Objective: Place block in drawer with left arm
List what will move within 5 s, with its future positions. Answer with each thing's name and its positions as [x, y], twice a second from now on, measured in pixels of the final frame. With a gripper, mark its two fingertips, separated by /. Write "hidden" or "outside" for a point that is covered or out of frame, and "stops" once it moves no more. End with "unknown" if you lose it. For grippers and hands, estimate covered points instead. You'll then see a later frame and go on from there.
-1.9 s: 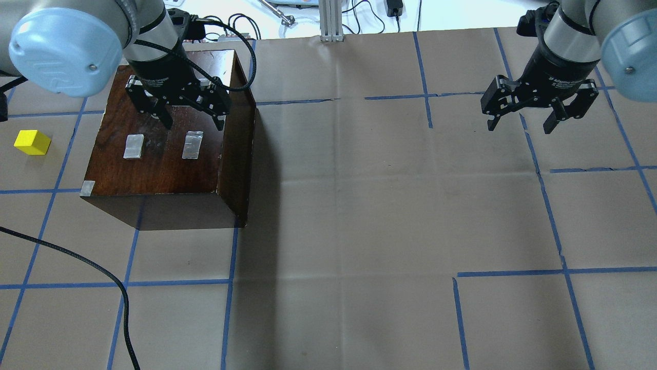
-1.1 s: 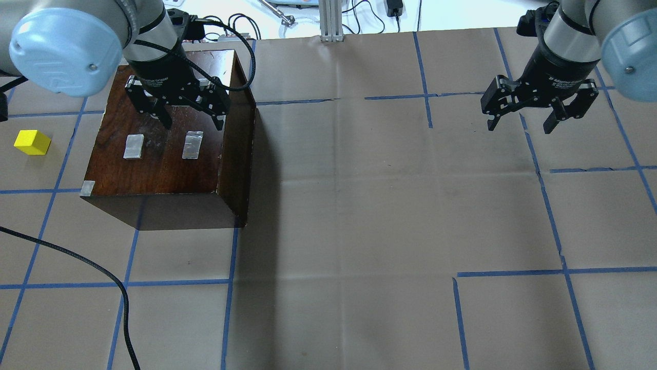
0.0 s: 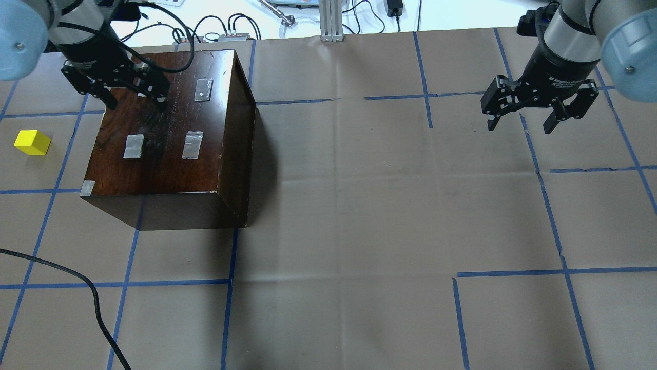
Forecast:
robot's left gripper: [119, 107]/[165, 108] [55, 115]/[99, 114] [28, 117]/[68, 114] [36, 131]/[72, 127] [60, 134]/[89, 124] [70, 138]/[96, 126] [79, 147]/[104, 134] [82, 146]/[107, 133] [84, 147]/[109, 135] [85, 148]/[109, 135] [72, 147]/[99, 137]

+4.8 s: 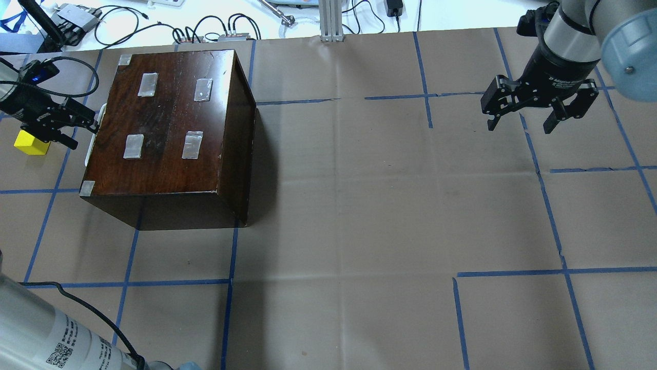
wooden drawer: [154, 138] [143, 138] [129, 139] [117, 140] [109, 141] [101, 142] stops
robot's left gripper: [78, 146]/[104, 135] [61, 148]/[90, 140] [43, 150]/[75, 143] [26, 152]/[60, 146] [16, 153]/[51, 148] [6, 155]/[41, 150] outside/[34, 151] outside/[25, 144] outside/[24, 133] [6, 133]/[36, 133] [18, 139]/[46, 138]

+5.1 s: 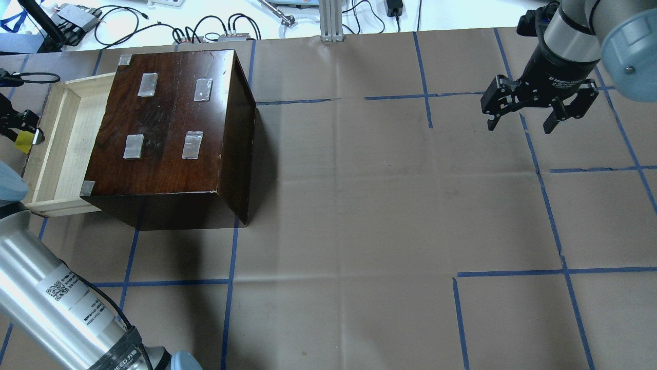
yellow block: [33, 143] [33, 143] [12, 127] [0, 108] [28, 120] [57, 130] [69, 134] [81, 139] stops
robot's left gripper: [19, 140]/[48, 139] [28, 144]/[50, 143] [5, 128]/[23, 128] outside [31, 125]/[52, 122] [72, 139]/[92, 136] [82, 141]/[101, 137] [85, 142]/[103, 138] [81, 142]/[106, 137] [60, 128]/[94, 124] [37, 113]/[79, 107]

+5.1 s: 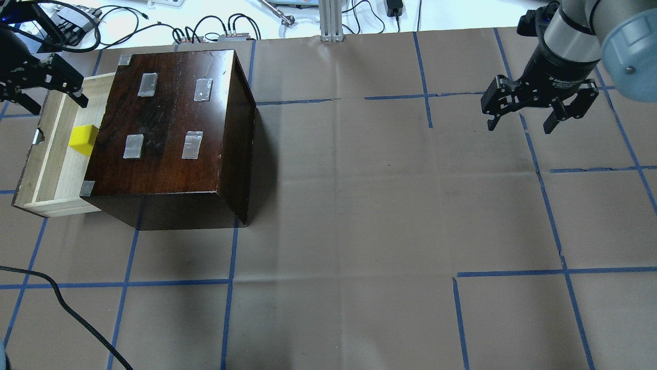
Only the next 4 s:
robot's left gripper: [44, 111]/[88, 104] [114, 104]/[163, 98] [162, 123]/[210, 120] [165, 128]/[213, 126] [166, 130]/[213, 128] [169, 133]/[216, 131] [166, 135]/[213, 133] [165, 147]/[213, 146] [163, 149]/[212, 148]

